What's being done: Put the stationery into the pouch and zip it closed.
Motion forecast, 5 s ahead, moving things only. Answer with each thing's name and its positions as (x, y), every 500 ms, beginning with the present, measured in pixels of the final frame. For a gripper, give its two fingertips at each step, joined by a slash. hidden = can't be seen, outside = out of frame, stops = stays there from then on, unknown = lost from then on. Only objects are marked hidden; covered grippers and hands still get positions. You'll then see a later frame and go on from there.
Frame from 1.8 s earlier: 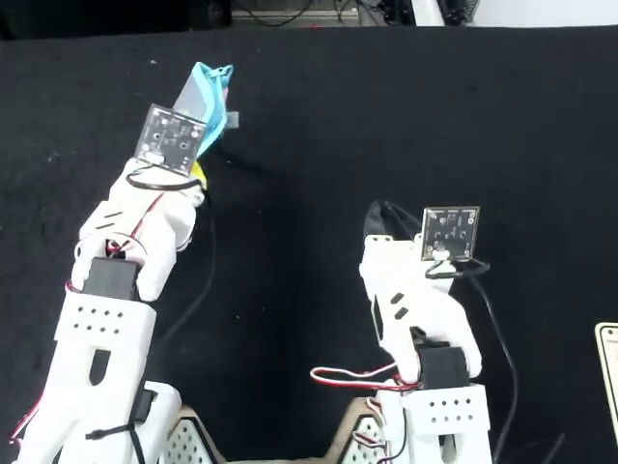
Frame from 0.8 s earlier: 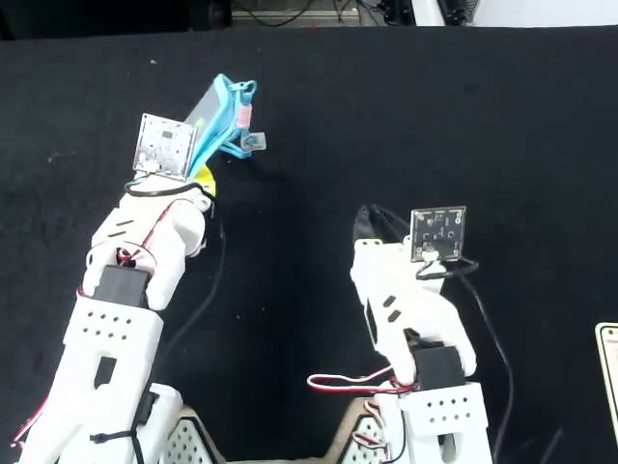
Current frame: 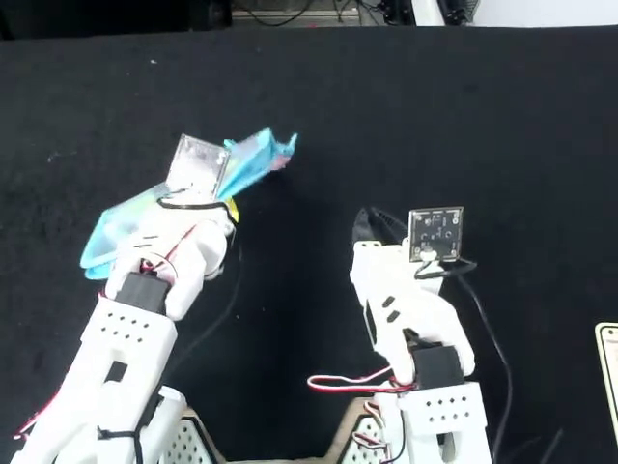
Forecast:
blue-trimmed translucent stationery pouch: (185, 201) (181, 208) (182, 216) (163, 206) (164, 211) (154, 194) (151, 180) (175, 190) (203, 242) stops
left gripper: (216, 190)/(225, 194) (217, 196)/(226, 201) (215, 203)/(247, 217) (176, 189)/(218, 202) (182, 194)/(228, 206) (153, 180)/(193, 187) (126, 170)/(161, 170) (113, 171)/(155, 164) (123, 171)/(177, 168) (88, 185)/(131, 178) (57, 202)/(83, 194)

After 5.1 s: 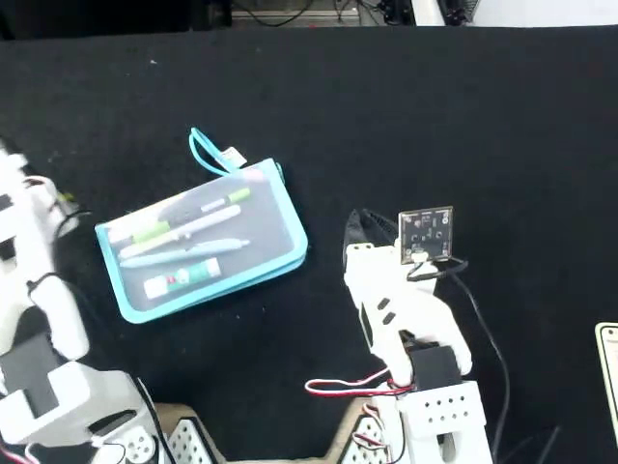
blue-trimmed translucent stationery pouch: (203, 242) (204, 241) (267, 221) (274, 218) (281, 214) (285, 212) (285, 212) (284, 212) (273, 214) (261, 217) (259, 217)
left gripper: (50, 205)/(73, 197) (77, 242)/(100, 237) (147, 220)/(169, 217) (151, 227)/(172, 224) (155, 233)/(176, 231) (157, 237)/(177, 235) stops
right gripper: (354, 210)/(364, 209) (353, 211)/(363, 209) (353, 211)/(364, 210) (364, 207)/(374, 206) (374, 204)/(384, 203) (382, 198)/(391, 197) (384, 188)/(394, 188) (383, 213)/(393, 212) (372, 216)/(382, 215) (360, 219)/(370, 218) (365, 218)/(376, 217)

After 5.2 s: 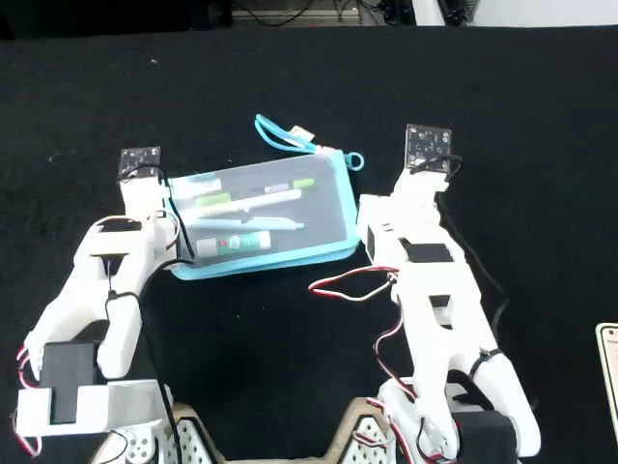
left gripper: (158, 236)/(178, 234) (141, 234)/(160, 230) (140, 231)/(155, 228) (138, 227)/(152, 224) (137, 223)/(151, 220) (137, 223)/(151, 220) (137, 223)/(151, 220) (137, 223)/(151, 220) (137, 223)/(151, 220) (134, 224)/(148, 221) (121, 239)/(134, 236)
right gripper: (370, 217)/(380, 216) (371, 209)/(381, 208) (359, 209)/(369, 207) (354, 207)/(363, 205) (356, 204)/(365, 203) (362, 206)/(371, 205) (377, 211)/(386, 211) (384, 218)/(394, 217) (384, 235)/(393, 234) (380, 256)/(390, 255) (380, 262)/(389, 261)

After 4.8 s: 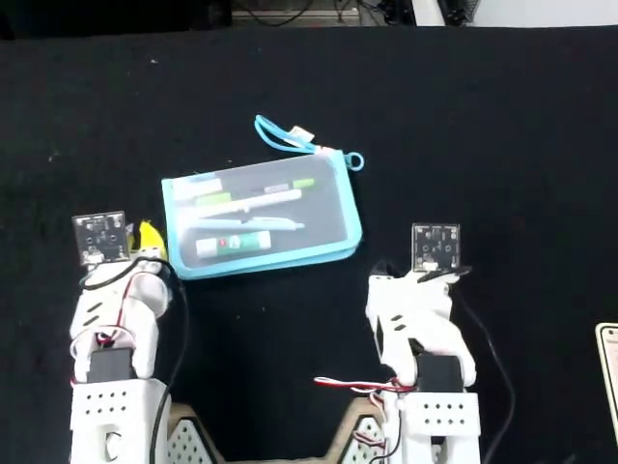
left gripper: (130, 224)/(144, 221) (108, 260)/(120, 257) (120, 279)/(130, 276) (129, 285)/(141, 284) (139, 291)/(151, 291) (145, 294)/(157, 295) stops
right gripper: (380, 262)/(389, 261) (380, 262)/(389, 261) (380, 262)/(389, 261) (380, 263)/(389, 262) (380, 265)/(389, 264) (381, 272)/(390, 271) (382, 287)/(391, 286) (382, 302)/(392, 301) stops

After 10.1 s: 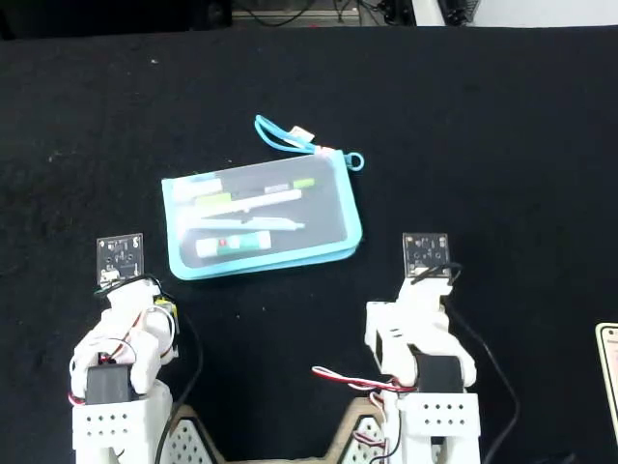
white smartphone: (612, 379) (612, 379) (612, 379) (612, 379) (612, 379) (612, 379) (612, 379) (613, 392) (613, 401) hidden hidden

